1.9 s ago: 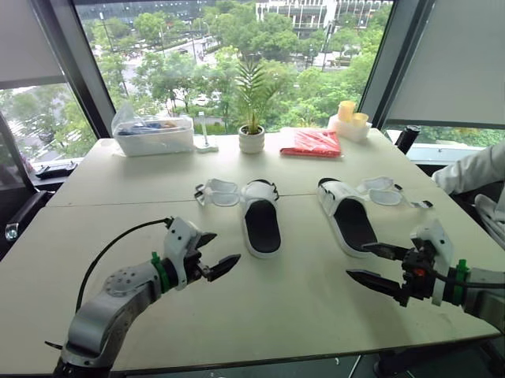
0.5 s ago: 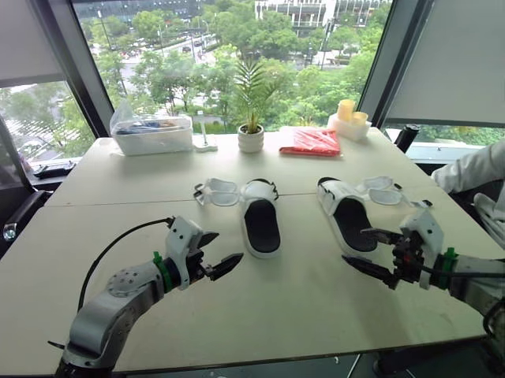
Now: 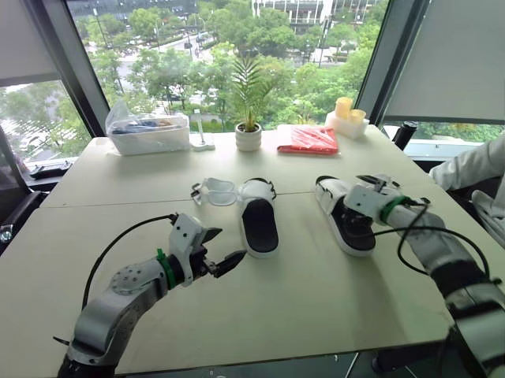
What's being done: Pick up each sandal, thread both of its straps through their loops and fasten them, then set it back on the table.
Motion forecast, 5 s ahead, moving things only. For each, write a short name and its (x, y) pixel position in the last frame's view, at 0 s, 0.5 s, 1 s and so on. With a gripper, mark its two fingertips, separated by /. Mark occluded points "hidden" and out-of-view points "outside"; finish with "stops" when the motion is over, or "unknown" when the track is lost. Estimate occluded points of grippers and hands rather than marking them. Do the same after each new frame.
white and black sandal: (347, 213) (342, 211) (342, 207) (343, 232) (325, 269) (321, 268) (319, 267) (318, 267) (319, 267) stops
left gripper: (223, 229)/(247, 250) (218, 230)/(242, 250) (217, 228)/(243, 248) (220, 222)/(245, 241) (222, 219)/(247, 238) (234, 229)/(256, 252) (251, 243)/(265, 261) (277, 262)/(279, 268) (293, 272)/(293, 277) (295, 273)/(295, 277) (297, 273)/(297, 278)
right gripper: (335, 217)/(356, 177) (327, 202)/(335, 180) (330, 193)/(332, 183) (321, 220)/(324, 226) (301, 261)/(305, 267) (297, 246)/(308, 262) (315, 226)/(325, 254) (351, 202)/(348, 235) (349, 193)/(339, 219) (327, 201)/(324, 217) (305, 209)/(308, 215)

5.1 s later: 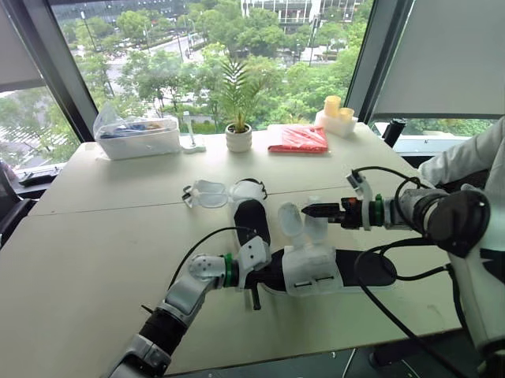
white and black sandal: (324, 266) (322, 265) (323, 265) (325, 265) (325, 267) (330, 268) (333, 269) stops
right gripper: (301, 210)/(305, 214) (282, 190)/(293, 202) (294, 174)/(299, 179) (300, 199)/(304, 207) (295, 270)/(301, 293) (346, 334)/(337, 315) (327, 323)/(329, 299) (308, 309)/(312, 301) (312, 269)/(315, 269) (312, 239)/(316, 240) (316, 244)/(320, 245)

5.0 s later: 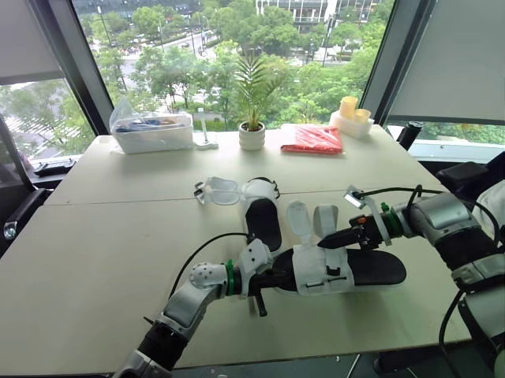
white and black sandal: (335, 265) (338, 271) (341, 275) (341, 275) (343, 275) (346, 276) (343, 275) (341, 277) stops
right gripper: (316, 244)/(320, 245) (313, 252)/(316, 252) (316, 254)/(319, 254) (316, 265)/(320, 263) (351, 285)/(348, 263) (366, 318)/(365, 295) (340, 308)/(344, 288) (335, 313)/(342, 294) (338, 325)/(347, 305) (329, 325)/(337, 311) (327, 337)/(332, 334)

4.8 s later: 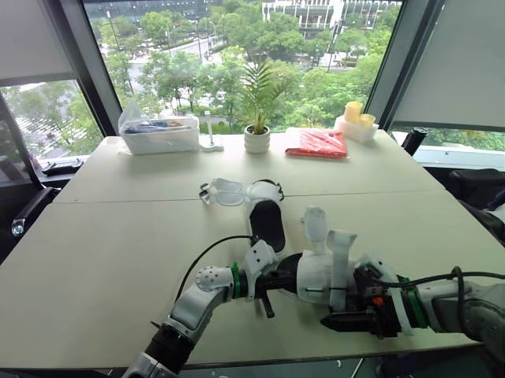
white and black sandal: (342, 279) (344, 279) (341, 277) (340, 274) (339, 272) (336, 270) (335, 271) (335, 270) (333, 269) stops
right gripper: (320, 321)/(324, 317) (339, 361)/(343, 358) (349, 346)/(352, 342) (339, 301)/(341, 298) (325, 267)/(327, 266) (315, 238)/(318, 238) (318, 242)/(327, 225) (319, 223)/(332, 205) (310, 228)/(320, 218) (282, 223)/(290, 220) (272, 202)/(276, 202)

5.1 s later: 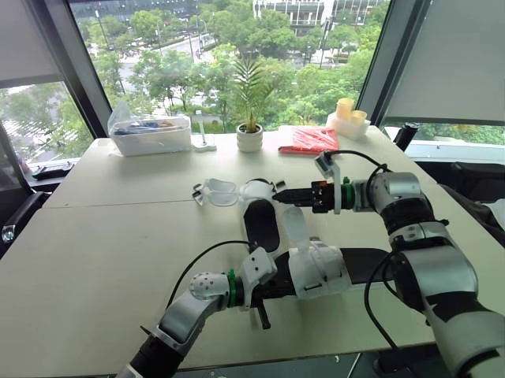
right gripper: (271, 197)/(275, 198) (276, 191)/(279, 191) (308, 262)/(311, 262) (307, 291)/(312, 315) (345, 342)/(346, 314) (315, 325)/(318, 312) (292, 307)/(297, 305) (295, 284)/(299, 283) (297, 261)/(301, 261) (298, 265)/(302, 265) (299, 271)/(302, 270)

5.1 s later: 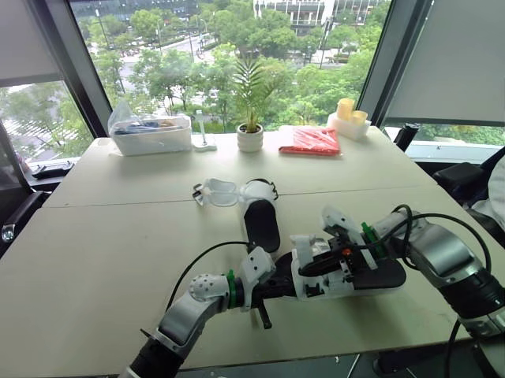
right gripper: (298, 272)/(301, 271) (301, 278)/(303, 276) (299, 283)/(301, 281) (298, 278)/(301, 276) (298, 273)/(300, 271) (298, 272)/(300, 270) (303, 282)/(304, 273) (317, 305)/(315, 270) (321, 317)/(325, 283) (317, 323)/(323, 289) (310, 327)/(318, 292)

